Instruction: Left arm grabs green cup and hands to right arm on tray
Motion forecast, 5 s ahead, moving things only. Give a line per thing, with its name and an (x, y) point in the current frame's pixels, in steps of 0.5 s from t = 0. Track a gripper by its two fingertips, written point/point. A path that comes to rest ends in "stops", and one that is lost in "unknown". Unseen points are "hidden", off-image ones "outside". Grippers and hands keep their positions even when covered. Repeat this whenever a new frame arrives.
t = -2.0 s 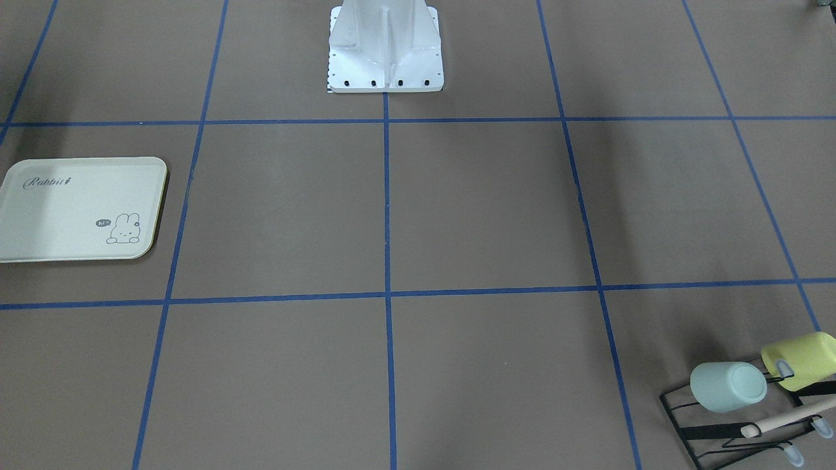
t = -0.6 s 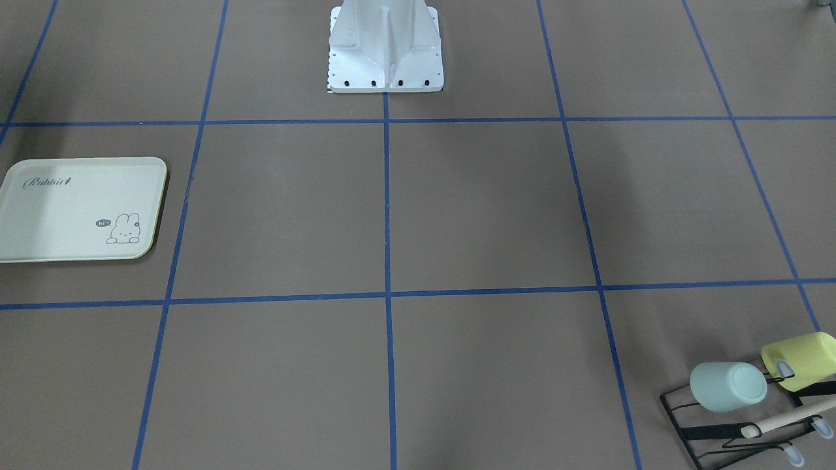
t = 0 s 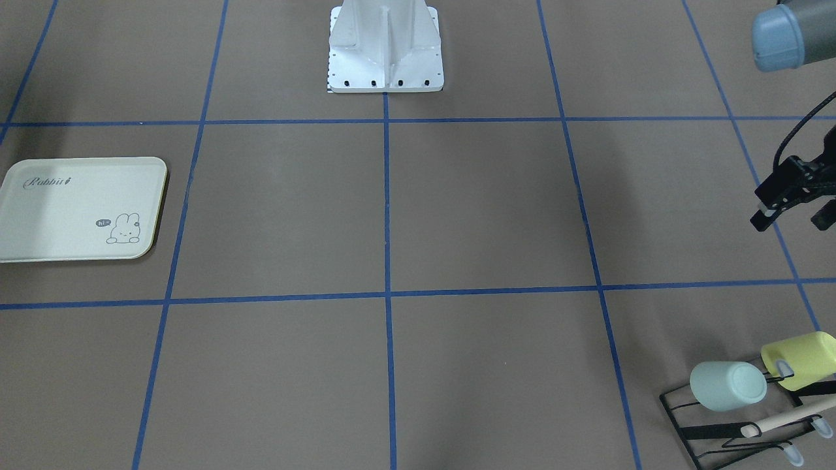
pale green cup: (728, 386) (728, 386) (728, 386) (728, 386) (728, 386) (728, 386) (728, 386) (728, 387) (730, 388) (741, 386) (770, 375)
robot's left gripper: (814, 226)/(758, 226) (762, 261)/(713, 275) (742, 294)/(697, 314) (739, 338)/(695, 360) (742, 346)/(698, 369) (741, 351)/(697, 375) (746, 356)/(701, 380) (754, 359)/(710, 383) (752, 365)/(714, 385) (757, 372)/(728, 389) (789, 370)/(757, 386)

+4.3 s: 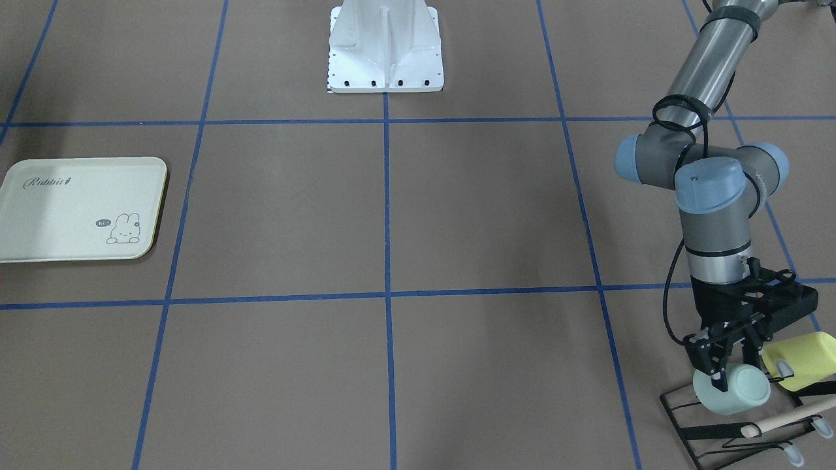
pale green cup: (731, 389) (760, 379) (789, 368) (782, 355) (706, 328) (588, 273) (469, 218) (459, 179) (456, 152) (441, 133) (405, 110)
robot's left gripper: (751, 371)/(722, 387) (777, 375)/(745, 391) (831, 347)/(799, 363) (827, 332)/(802, 347) (725, 309)/(716, 323) (576, 253)/(574, 263) (477, 199)/(483, 210) (460, 164)/(472, 169) (477, 136)/(491, 139) (450, 121)/(459, 124) (412, 97)/(416, 100)
robot's right gripper: outside outside outside outside outside outside (69, 205)/(39, 225) (190, 159)/(174, 189) (251, 99)/(248, 140) (288, 72)/(286, 117) (305, 73)/(305, 117)

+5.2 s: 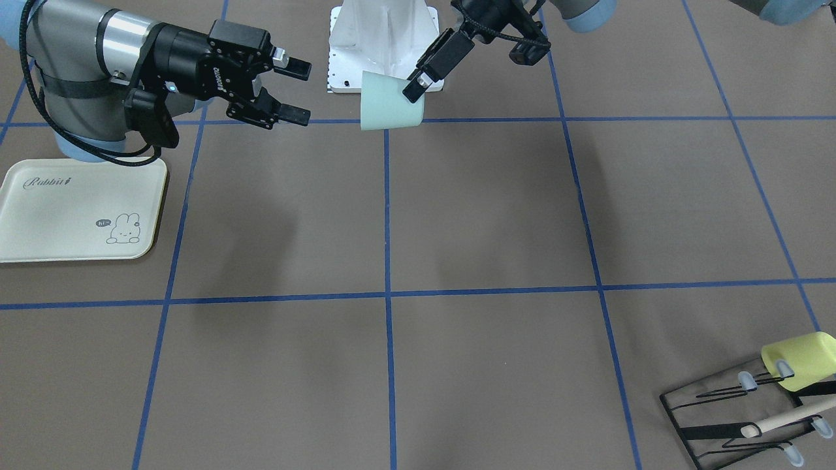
robot's right gripper: (317, 71)/(315, 114) (336, 66)/(333, 108) (352, 72)/(346, 111) (362, 71)/(356, 107) (366, 72)/(360, 105) (371, 81)/(367, 103) (375, 88)/(370, 106) (376, 89)/(372, 104) (380, 88)/(377, 100) stops

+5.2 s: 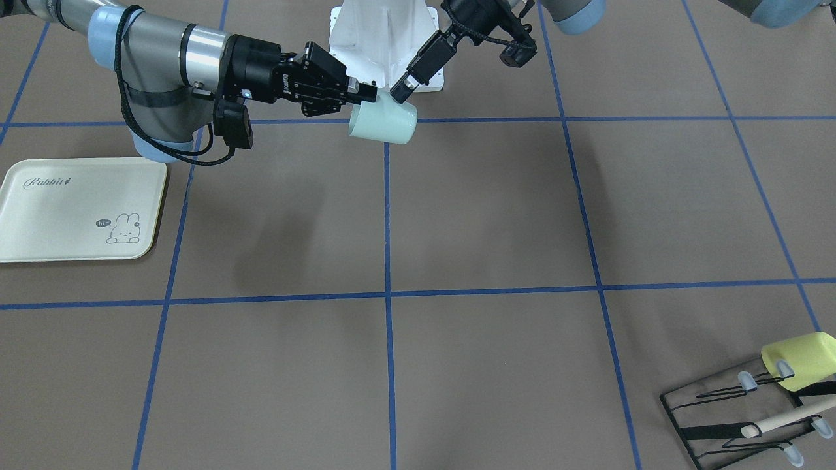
pale green cup: (383, 119) (380, 126) (352, 145) (258, 197) (163, 249) (99, 272) (85, 244) (70, 216) (66, 199) (74, 193) (76, 192)
robot's left gripper: (396, 96)/(396, 98) (402, 89)/(402, 91) (402, 88)/(401, 90) (406, 92)/(400, 89) (420, 105)/(404, 94) (472, 141)/(436, 131) (538, 151)/(488, 147) (551, 155)/(500, 153) stops
robot's right gripper: (378, 94)/(377, 97) (375, 98)/(375, 100) (356, 126)/(356, 128) (293, 206)/(293, 207) (175, 251)/(174, 252) (95, 242)/(93, 243) (55, 202)/(52, 203) (77, 185)/(75, 186) (91, 176)/(89, 177) (95, 180)/(87, 182) (92, 175)/(47, 188)

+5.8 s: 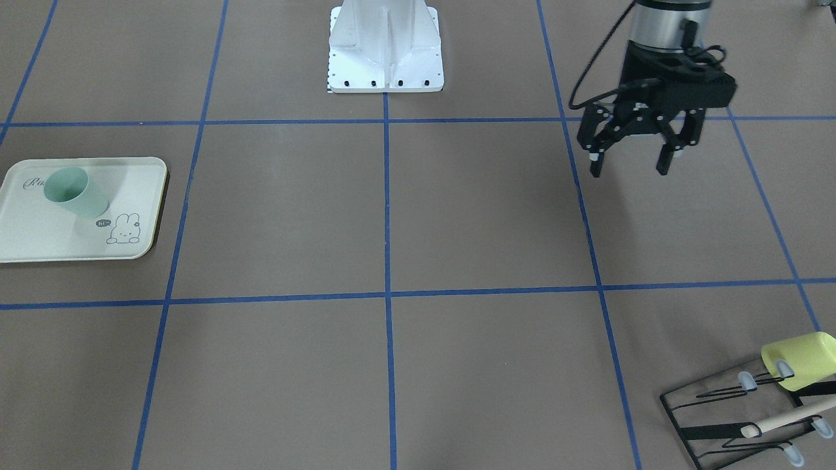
robot's left gripper: (681, 173)/(619, 173) (824, 159)/(762, 149) outside outside outside outside outside stops

